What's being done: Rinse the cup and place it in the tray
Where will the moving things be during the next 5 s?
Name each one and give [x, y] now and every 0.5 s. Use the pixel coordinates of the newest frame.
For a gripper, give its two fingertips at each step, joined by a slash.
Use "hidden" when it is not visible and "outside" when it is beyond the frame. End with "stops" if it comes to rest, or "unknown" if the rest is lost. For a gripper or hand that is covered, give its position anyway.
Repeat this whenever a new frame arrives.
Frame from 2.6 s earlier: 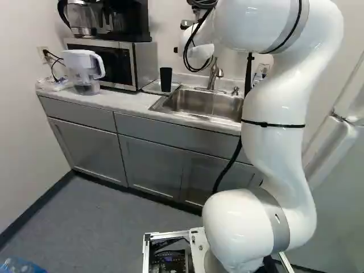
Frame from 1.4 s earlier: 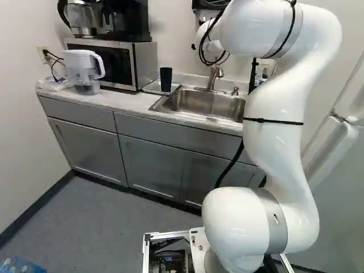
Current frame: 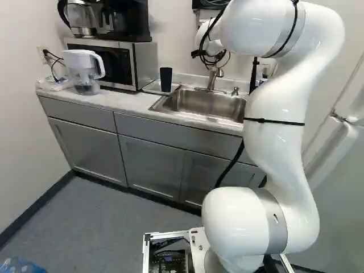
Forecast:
black gripper with red fingertips: [193, 57]/[217, 61] [195, 57]/[218, 61] [197, 56]/[222, 60] [201, 59]/[226, 63] [204, 69]/[229, 72] [205, 81]/[231, 85] [205, 90]/[232, 93] stops

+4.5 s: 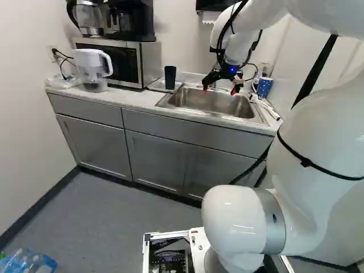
black gripper with red fingertips: [205, 93]/[231, 95] [205, 93]/[231, 95] [205, 93]/[231, 95] [205, 93]/[231, 95] [205, 92]/[231, 95] [205, 92]/[231, 95] [205, 92]/[231, 95] [204, 93]/[230, 96] [202, 97]/[228, 99] [199, 101]/[225, 104] [195, 107]/[221, 110]

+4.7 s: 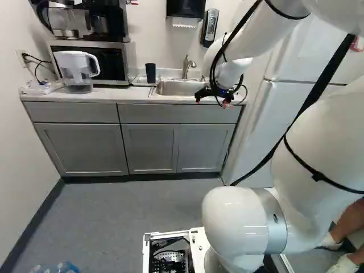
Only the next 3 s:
black gripper with red fingertips: [198, 103]/[224, 106] [193, 109]/[219, 112] [190, 115]/[216, 118] [187, 120]/[214, 123] [186, 122]/[213, 126] [186, 124]/[213, 127] [185, 125]/[213, 129]

